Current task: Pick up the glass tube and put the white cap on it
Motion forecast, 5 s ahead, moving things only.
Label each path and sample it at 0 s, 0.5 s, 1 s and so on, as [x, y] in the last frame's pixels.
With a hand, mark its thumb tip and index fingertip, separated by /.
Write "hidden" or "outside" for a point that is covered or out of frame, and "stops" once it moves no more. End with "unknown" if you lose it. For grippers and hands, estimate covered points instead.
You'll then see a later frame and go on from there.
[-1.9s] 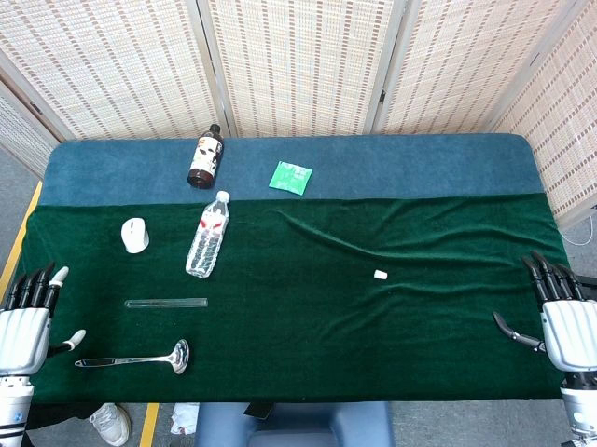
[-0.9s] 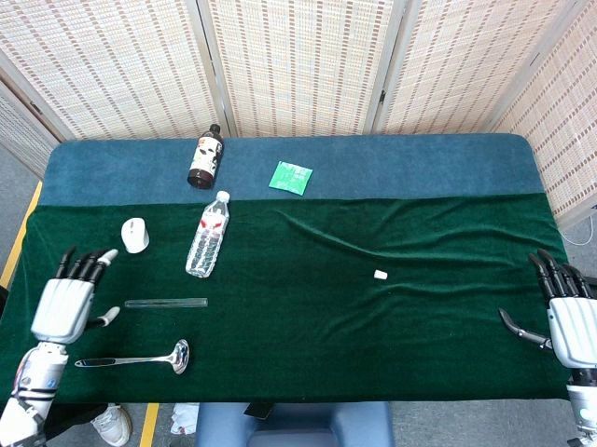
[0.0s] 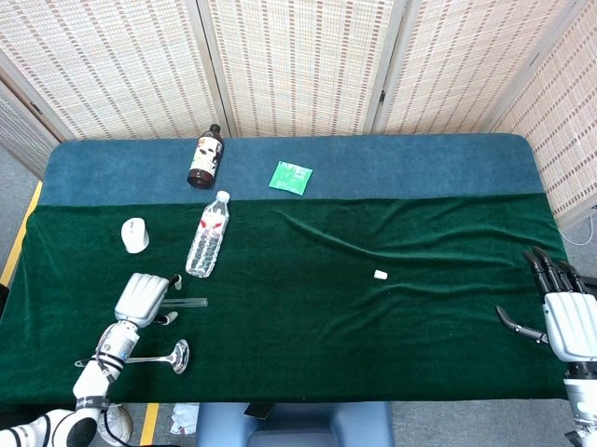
glass tube: [166, 303] [166, 303] [166, 303] [167, 302] [170, 300] [179, 299] [182, 300] [177, 302] stops
white cap: [381, 275] [381, 275] [381, 275] [381, 275] [381, 275] [381, 275] [381, 275] [381, 275] [382, 275] [388, 276] [393, 275]
left robot hand: [175, 314]/[178, 286] [177, 313]/[178, 294] [172, 312]/[172, 296] [171, 308]/[170, 297] [175, 306]/[175, 294] [185, 306]/[185, 294] [188, 307]/[189, 294] [185, 309]/[185, 296] stops
right robot hand: [496, 306]/[524, 252] [495, 307]/[523, 254] [496, 308]/[524, 255] [497, 308]/[525, 256] [492, 306]/[517, 256] [459, 297]/[470, 261] [418, 289]/[420, 265] [381, 283]/[382, 267] [375, 283]/[376, 268] [387, 283]/[387, 269] [397, 281]/[397, 266]

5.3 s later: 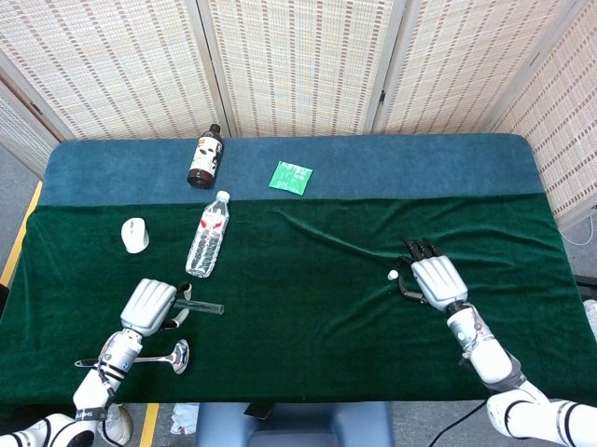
glass tube: [179, 304] [179, 305] [179, 306] [179, 307] [179, 308] [179, 309] [177, 309] [176, 309] [176, 309] [180, 305] [199, 302]
white cap: [393, 275] [393, 275] [393, 275] [393, 275] [393, 275] [393, 275] [393, 275] [393, 275] [393, 275] [385, 273] [361, 272]
left robot hand: [188, 310]/[188, 298] [188, 311]/[188, 299] [187, 313]/[188, 301] [188, 314]/[188, 302] [188, 315]/[188, 303] [187, 315]/[187, 303] [186, 315]/[186, 304] [185, 315]/[185, 304] [185, 315]/[185, 304] [189, 312]/[189, 300] [208, 309]/[209, 296]
right robot hand: [400, 277]/[400, 260] [409, 279]/[410, 239] [422, 278]/[416, 253] [412, 281]/[409, 260] [401, 282]/[399, 263] [395, 281]/[393, 266] [394, 281]/[392, 267] [394, 280]/[392, 268] [394, 281]/[392, 270] [387, 279]/[385, 267] [364, 279]/[362, 266]

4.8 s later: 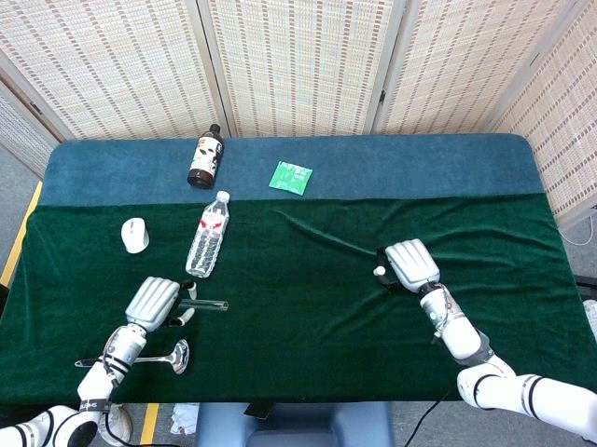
glass tube: [183, 303] [222, 302] [248, 308] [250, 308] [250, 308] [249, 309] [248, 310] [246, 309] [243, 308] [236, 299] [243, 295]
white cap: [380, 271] [333, 275] [306, 293] [298, 300] [293, 299] [288, 299] [284, 300] [282, 301] [279, 299] [276, 297] [283, 299]
left robot hand: [192, 310]/[193, 297] [232, 308]/[234, 294] [258, 312]/[261, 298] [260, 312]/[262, 298] [260, 313]/[263, 299] [260, 314]/[263, 300] [260, 315]/[263, 301] [258, 314]/[259, 301] [254, 312]/[255, 299] [242, 305]/[243, 292] [248, 302]/[249, 290]
right robot hand: [382, 277]/[380, 264] [337, 281]/[336, 267] [310, 300]/[308, 287] [303, 305]/[299, 291] [297, 305]/[293, 290] [292, 305]/[288, 290] [289, 306]/[284, 291] [286, 307]/[282, 291] [288, 301]/[274, 280] [310, 292]/[292, 244] [366, 279]/[358, 224]

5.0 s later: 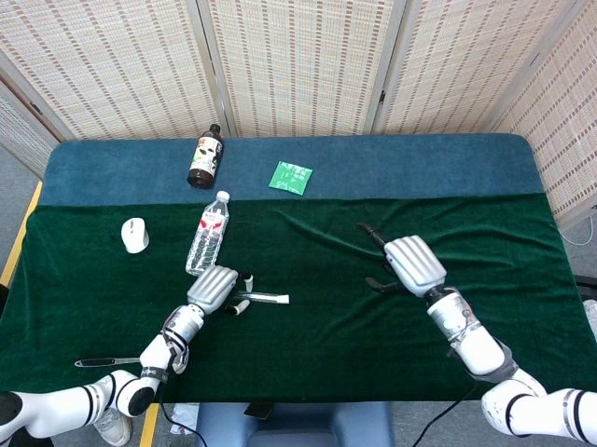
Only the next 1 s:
left robot hand: [248, 302]/[249, 290] [244, 304]/[250, 285] [185, 278]/[188, 252]
right robot hand: [366, 279]/[358, 224] [403, 278]/[402, 224] [458, 278]/[462, 229]

